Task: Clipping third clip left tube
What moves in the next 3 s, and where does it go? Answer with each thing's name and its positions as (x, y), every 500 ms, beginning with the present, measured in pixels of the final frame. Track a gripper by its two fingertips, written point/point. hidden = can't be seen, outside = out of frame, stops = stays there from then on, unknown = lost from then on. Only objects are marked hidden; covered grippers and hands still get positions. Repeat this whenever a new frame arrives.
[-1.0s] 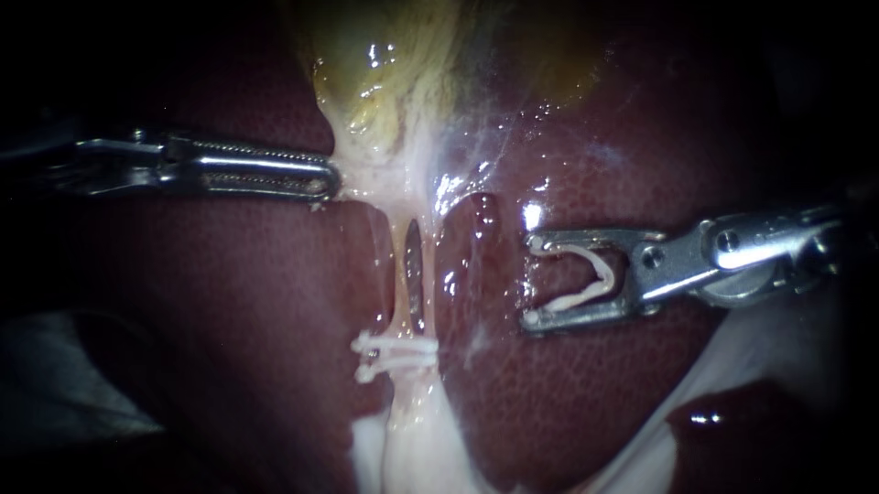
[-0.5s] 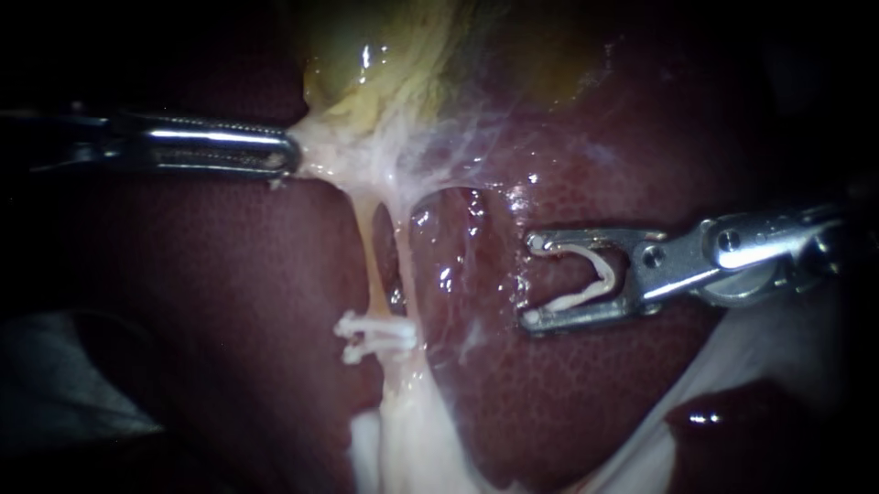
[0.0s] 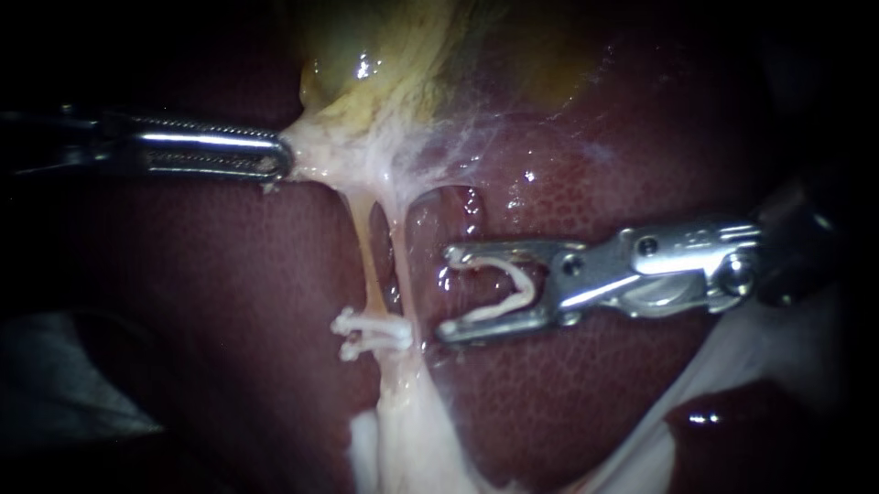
white surgical clip: (494, 290) (424, 292) (399, 290) (380, 287) (372, 284) (365, 280) (360, 279)
right gripper: (446, 255)/(439, 333) (385, 262)/(371, 335) (357, 263)/(348, 331) (336, 265)/(330, 323) (325, 268)/(320, 311) (313, 271)/(310, 298) (306, 273)/(304, 291)

